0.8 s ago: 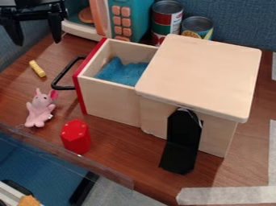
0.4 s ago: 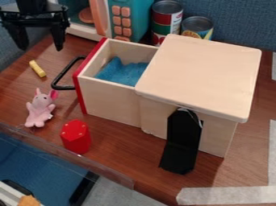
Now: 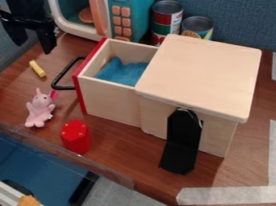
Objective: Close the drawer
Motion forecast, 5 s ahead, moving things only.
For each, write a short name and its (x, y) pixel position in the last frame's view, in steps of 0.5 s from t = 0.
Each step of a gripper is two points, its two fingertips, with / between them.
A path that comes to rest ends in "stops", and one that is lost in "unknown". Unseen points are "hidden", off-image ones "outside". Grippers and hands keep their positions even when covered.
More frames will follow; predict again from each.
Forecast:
wooden drawer with red front: (116, 82) (116, 82) (116, 82) (116, 82) (116, 82) (116, 82) (116, 82) (121, 83) (128, 85) (146, 89) (164, 93)
black robot gripper: (20, 46)/(47, 54) (37, 48)/(51, 61) (55, 50)/(54, 68) (58, 47)/(51, 66) (59, 44)/(46, 63) (58, 57)/(45, 77) (58, 66)/(45, 86) (62, 65)/(49, 85) (68, 71)/(54, 92) (85, 72)/(72, 92) (103, 72)/(90, 92)

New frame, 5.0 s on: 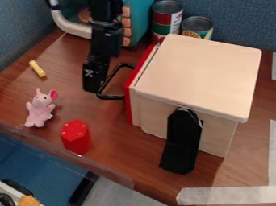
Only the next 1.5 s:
wooden drawer with red front: (164, 93) (179, 97) (182, 97) (182, 97)
black robot gripper: (103, 72)/(90, 92) (112, 82)/(99, 103) (101, 70)/(93, 91) (59, 55)/(71, 72)

